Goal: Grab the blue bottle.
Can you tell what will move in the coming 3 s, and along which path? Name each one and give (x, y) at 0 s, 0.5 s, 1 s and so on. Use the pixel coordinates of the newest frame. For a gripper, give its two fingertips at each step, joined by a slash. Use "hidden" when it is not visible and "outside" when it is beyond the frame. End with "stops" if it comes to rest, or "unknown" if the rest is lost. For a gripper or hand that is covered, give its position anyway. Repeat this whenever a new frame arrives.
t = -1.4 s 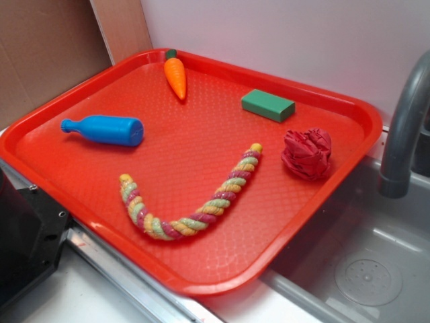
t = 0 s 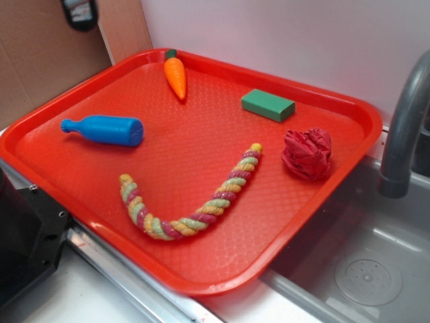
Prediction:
blue plastic bottle: (105, 130) (105, 130) (105, 130) (98, 132) (91, 134) (76, 119) (55, 93)
robot's right gripper: outside/(98, 19) (119, 29)/(96, 56) (137, 67)/(121, 94) (131, 125)/(112, 154) (125, 133)/(107, 162) (122, 138)/(110, 160) (96, 81)/(106, 102)

